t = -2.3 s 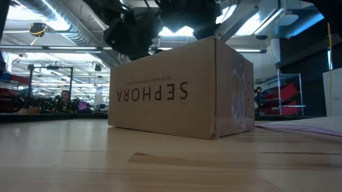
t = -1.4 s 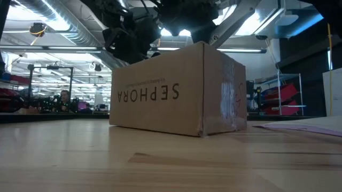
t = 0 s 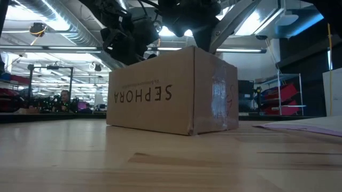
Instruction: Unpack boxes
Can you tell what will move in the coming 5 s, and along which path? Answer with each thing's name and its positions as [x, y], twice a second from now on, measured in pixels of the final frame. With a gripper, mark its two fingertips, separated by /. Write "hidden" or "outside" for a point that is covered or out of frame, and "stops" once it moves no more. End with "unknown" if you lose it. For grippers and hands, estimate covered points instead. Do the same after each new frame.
brown Sephora cardboard box: [172, 95] [166, 96] [164, 97] [164, 97] [165, 97] [168, 98] [175, 95] [177, 94] [178, 94] stops
gray utility knife: [231, 22] [227, 26] [226, 27] [225, 28] [221, 21] [216, 14] [213, 13] [231, 18] [235, 20] [238, 19] [240, 17]
robot's left gripper: [158, 90]/[140, 81] [154, 91]/[139, 83] [153, 92]/[139, 84] [152, 92]/[138, 85] [152, 93]/[139, 86] [155, 92]/[142, 85] [162, 89]/[145, 78] [163, 88]/[146, 77] [164, 87]/[146, 76] stops
robot's right gripper: [208, 55]/[211, 57] [206, 57]/[209, 59] [206, 57]/[210, 58] [206, 58]/[209, 59] [207, 49]/[211, 50] [205, 35]/[209, 38] [208, 26]/[212, 29] [225, 36]/[229, 39] [226, 38]/[230, 41] [229, 39]/[233, 41] [227, 41]/[231, 43]

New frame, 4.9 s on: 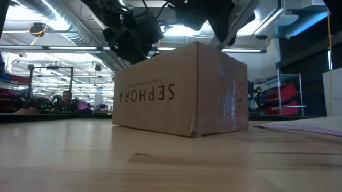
gray utility knife: [240, 17] [240, 16] [241, 15] [242, 13] [242, 13] [241, 14] [241, 15] [240, 17] [246, 15] [252, 14] [257, 12]
robot's right gripper: [227, 41]/[231, 43] [229, 41]/[233, 43] [229, 43]/[232, 45] [226, 40]/[230, 42] [225, 41]/[229, 43] [227, 40]/[231, 42] [226, 41]/[230, 44] [225, 43]/[228, 46] [240, 44]/[243, 47] [241, 41]/[245, 44] [245, 38]/[248, 41]

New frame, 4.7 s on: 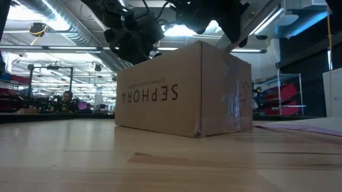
gray utility knife: [255, 14] [258, 11] [262, 9] [265, 6] [268, 3] [270, 2] [271, 1] [288, 12] [296, 28] [296, 41] [293, 46]
robot's left gripper: [167, 84]/[150, 76] [164, 87]/[149, 79] [164, 87]/[148, 80] [164, 88]/[148, 80] [169, 85]/[152, 76] [174, 80]/[155, 71] [172, 81]/[155, 72] [171, 82]/[154, 73] [171, 82]/[155, 72] [172, 82]/[155, 71] [173, 81]/[157, 70]
robot's right gripper: [241, 41]/[245, 43] [246, 38]/[250, 40] [248, 35]/[252, 38] [250, 32]/[254, 35] [251, 32]/[254, 35] [249, 34]/[253, 37] [259, 26]/[263, 29] [268, 42]/[272, 44] [268, 54]/[271, 55] [268, 57]/[271, 59] [264, 57]/[267, 60]

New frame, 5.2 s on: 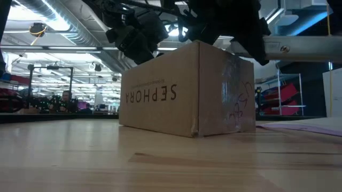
brown Sephora cardboard box: [186, 93] [187, 93] [188, 94] [192, 93] [196, 93] [201, 92] stops
gray utility knife: [292, 49] [295, 49] [298, 50] [310, 73] [321, 97] [332, 121] [335, 122] [338, 124] stops
robot's left gripper: [173, 81]/[157, 70] [173, 81]/[158, 70] [174, 81]/[159, 70] [173, 82]/[158, 71] [179, 81]/[170, 70] [190, 71]/[192, 56] [208, 35]/outside outside outside [148, 44]/[150, 16] [147, 55]/[148, 31]
robot's right gripper: [260, 63]/[262, 65] [250, 68]/[253, 70] [276, 59]/[277, 61] [297, 29]/[300, 30] [320, 85]/[324, 86] [338, 115]/outside [322, 113]/[330, 109] [300, 84]/[303, 81] [266, 45]/[273, 50] [265, 39]/[271, 47] [263, 40]/[269, 46]

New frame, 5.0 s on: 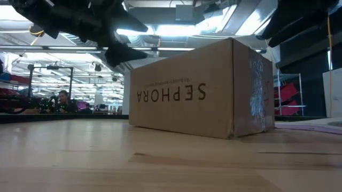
brown Sephora cardboard box: [201, 92] [201, 92] [201, 92] [193, 93] [181, 95] [171, 97] [175, 95] [185, 86] [188, 84] [191, 97] [191, 97]
robot's left gripper: [147, 55]/[148, 31] [150, 52]/[149, 33] [149, 47]/[148, 42] [144, 52]/[144, 52] [142, 44]/[142, 44] [123, 71]/[123, 71] [115, 93]/[115, 93] [139, 61]/[139, 61] [139, 59]/[139, 59] [146, 53]/[146, 53] [154, 79]/[154, 79]
robot's right gripper: [263, 40]/[269, 46] [258, 44]/[267, 56] [287, 60]/[287, 60] [278, 82]/[278, 82] [233, 79]/[233, 79] [201, 25]/[201, 25] [237, 70]/[237, 70] [235, 80]/[235, 80] [237, 65]/[237, 65] [226, 37]/[226, 37] [240, 61]/[240, 61]

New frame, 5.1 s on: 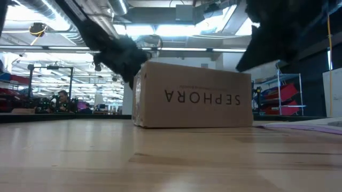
brown Sephora cardboard box: [191, 97] [180, 93] [175, 92] [181, 92] [186, 92] [189, 92] [189, 92] [187, 92] [187, 88] [188, 88] [189, 92]
robot's left gripper: [153, 88]/[153, 88] [135, 88]/[135, 88] [121, 70]/[121, 70] [166, 49]/[166, 49] [181, 50]/[179, 49] [182, 73]/[179, 71] [177, 83]/[170, 78] [157, 84]/[148, 75] [143, 82]/[133, 70] [135, 78]/[123, 63] [143, 85]/[135, 77]
robot's right gripper: [238, 72]/[238, 72] [233, 89]/[233, 89] [227, 69]/[227, 69] outside outside [222, 5]/[233, 35] [221, 62]/[237, 67] [222, 71]/[238, 71] [238, 69]/[252, 66] [249, 68]/[264, 64] [280, 39]/[292, 38]

